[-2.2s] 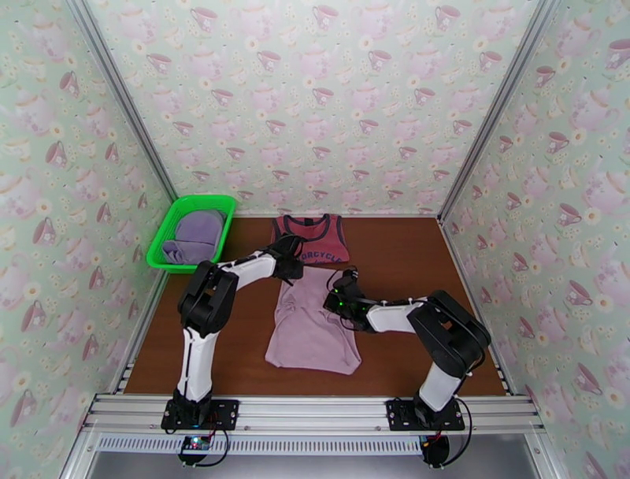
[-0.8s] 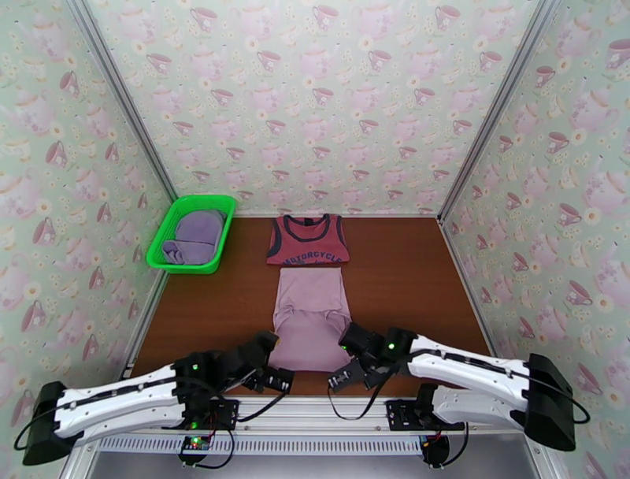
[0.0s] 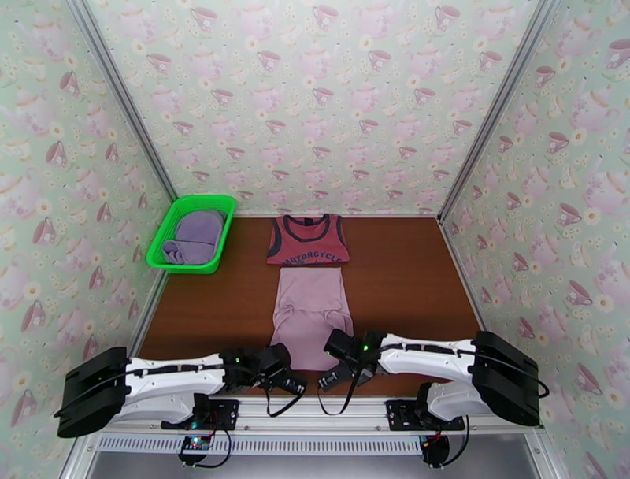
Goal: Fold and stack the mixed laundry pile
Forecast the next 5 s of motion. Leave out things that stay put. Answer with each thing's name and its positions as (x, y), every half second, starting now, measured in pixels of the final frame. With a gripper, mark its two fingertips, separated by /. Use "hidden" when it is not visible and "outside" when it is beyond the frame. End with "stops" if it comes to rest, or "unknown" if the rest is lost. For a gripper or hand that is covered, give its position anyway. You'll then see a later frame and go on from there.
pink tank top: (313, 321) (312, 304) (311, 292) (310, 288) (310, 288) (310, 288) (310, 288) (311, 289) (311, 264) (308, 242) (306, 239)
left gripper: (270, 370)/(272, 366) (270, 326)/(272, 323) (272, 292)/(274, 288) (277, 277)/(280, 274) (280, 272)/(285, 263) (285, 279)/(290, 263) (288, 296)/(291, 282) (287, 295)/(290, 288) (285, 269)/(287, 265) (283, 247)/(285, 243) (278, 244)/(282, 238)
right gripper: (352, 373)/(349, 369) (352, 326)/(350, 322) (347, 291)/(345, 287) (340, 276)/(337, 272) (340, 273)/(338, 264) (339, 281)/(339, 266) (337, 290)/(337, 278) (337, 289)/(337, 282) (337, 259)/(337, 256) (334, 238)/(334, 234) (333, 243)/(333, 238)

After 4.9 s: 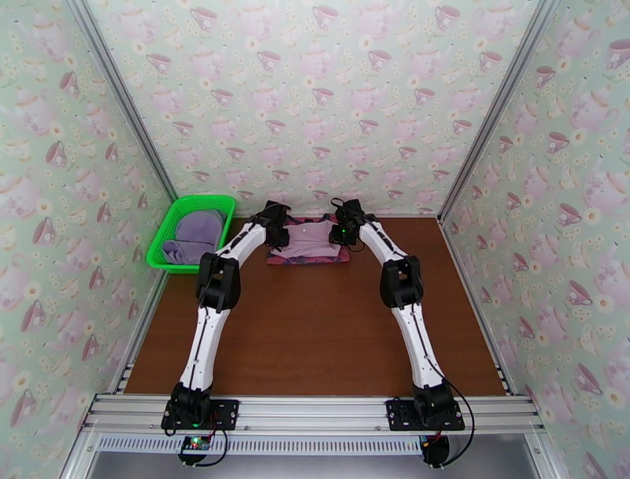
purple cloth: (195, 239) (195, 239) (195, 239) (195, 239) (195, 239) (195, 237) (186, 213) (211, 212) (308, 281) (302, 319) (295, 325)
left gripper: (283, 245)/(286, 241) (255, 240)/(263, 228) (227, 235)/(241, 216) (205, 240)/(221, 223) (192, 252)/(207, 241) (189, 249)/(198, 242) (181, 205)/(184, 201) (204, 188)/(207, 185) (292, 261)/(294, 256) (275, 299)/(276, 286) (259, 325)/(263, 307)
right gripper: (333, 241)/(333, 237) (336, 251)/(336, 246) (339, 261)/(340, 255) (334, 276)/(335, 269) (322, 292)/(322, 285) (317, 296)/(317, 289) (331, 296)/(331, 289) (352, 307)/(352, 299) (370, 319)/(370, 311) (358, 328)/(358, 320) (346, 327)/(343, 319)

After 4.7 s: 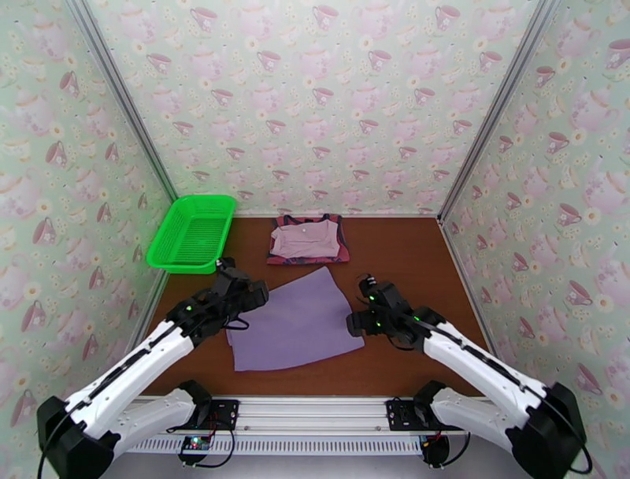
purple cloth: (295, 325) (295, 325) (295, 325) (296, 324) (298, 315) (297, 310) (293, 311) (280, 309) (281, 301) (299, 261) (312, 241)
left gripper: (263, 304)/(266, 287) (255, 344)/(260, 324) (249, 373)/(255, 353) (248, 365)/(252, 356) (252, 333)/(254, 329) (251, 316)/(253, 312) (243, 312)/(245, 308) (235, 297)/(235, 292) (237, 280)/(235, 275) (252, 234)/(250, 229) (264, 217)/(263, 212)
right gripper: (349, 329)/(348, 321) (342, 325)/(340, 317) (337, 321)/(334, 314) (337, 321)/(334, 314) (332, 338)/(336, 318) (318, 374)/(325, 328) (299, 362)/(314, 322) (316, 325)/(324, 306) (340, 285)/(342, 281) (356, 245)/(358, 241) (367, 233)/(368, 229)

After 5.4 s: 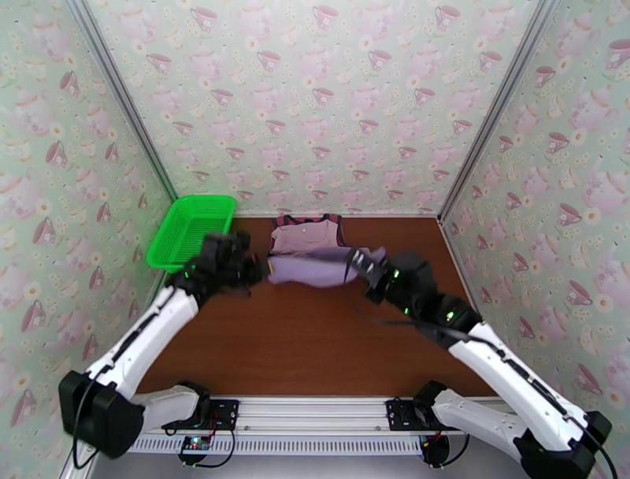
purple cloth: (321, 268) (329, 328) (327, 332) (326, 333) (324, 335) (319, 305) (311, 255) (333, 189) (322, 237) (310, 289) (304, 319)
left gripper: (272, 270)/(271, 265) (275, 328)/(274, 323) (265, 335)/(263, 331) (263, 339)/(261, 335) (262, 342)/(260, 339) (265, 291)/(263, 287) (271, 203)/(269, 199) (272, 159)/(271, 155) (263, 217)/(262, 213) (254, 280)/(253, 276) (251, 312)/(251, 308)
right gripper: (370, 277)/(372, 273) (350, 339)/(351, 335) (339, 350)/(340, 346) (336, 352)/(337, 348) (334, 354)/(335, 350) (350, 310)/(351, 307) (378, 237)/(379, 233) (381, 183)/(382, 179) (368, 240)/(368, 236) (353, 301)/(354, 297) (344, 334)/(345, 330)

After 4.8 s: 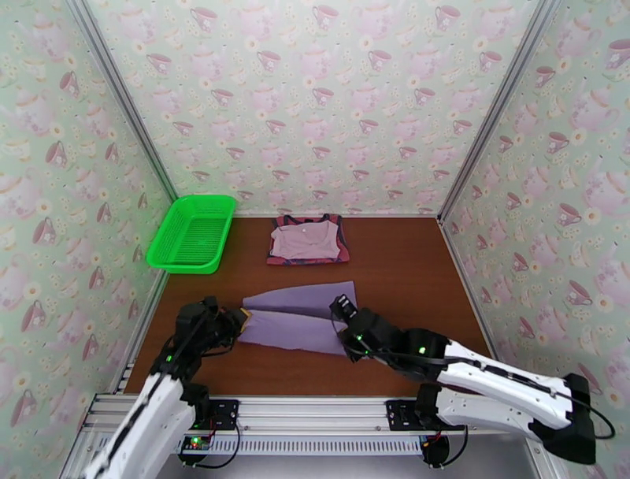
purple cloth: (303, 319) (305, 319) (304, 316) (303, 312) (302, 312) (301, 312) (301, 311) (301, 311) (303, 311) (303, 309) (299, 304)
left gripper: (249, 317)/(248, 313) (254, 307)/(253, 303) (253, 308)/(252, 304) (252, 306)/(252, 301) (243, 294)/(248, 282) (234, 282)/(245, 264) (228, 312)/(250, 290) (234, 320)/(258, 306) (250, 313)/(258, 308) (256, 301)/(259, 298) (259, 294)/(263, 293)
right gripper: (345, 338)/(345, 334) (342, 323)/(343, 320) (337, 299)/(338, 295) (332, 292)/(332, 288) (330, 288)/(329, 279) (328, 284)/(326, 271) (307, 303)/(307, 297) (302, 312)/(302, 308) (302, 312)/(302, 308) (300, 312)/(300, 308) (290, 309)/(291, 305)

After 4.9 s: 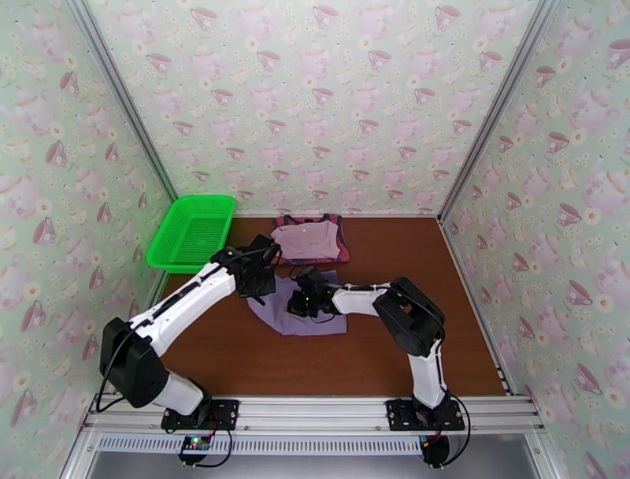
purple cloth: (299, 304) (300, 304) (303, 302) (310, 302) (314, 304) (314, 304) (313, 304) (313, 304) (314, 303) (315, 302) (321, 295)
left gripper: (259, 295)/(263, 294) (262, 293)/(266, 292) (271, 289)/(275, 288) (297, 291)/(301, 291) (319, 300)/(323, 300) (329, 292)/(347, 286) (312, 275)/(333, 269) (295, 269)/(309, 263) (295, 274)/(303, 267) (293, 275)/(297, 265) (285, 285)/(288, 273)
right gripper: (288, 309)/(289, 306) (296, 306)/(297, 302) (333, 310)/(334, 306) (342, 311)/(343, 307) (339, 311)/(340, 307) (348, 314)/(349, 308) (331, 326)/(334, 317) (308, 332)/(311, 320) (306, 327)/(309, 317) (313, 328)/(315, 323) (334, 316)/(336, 312)

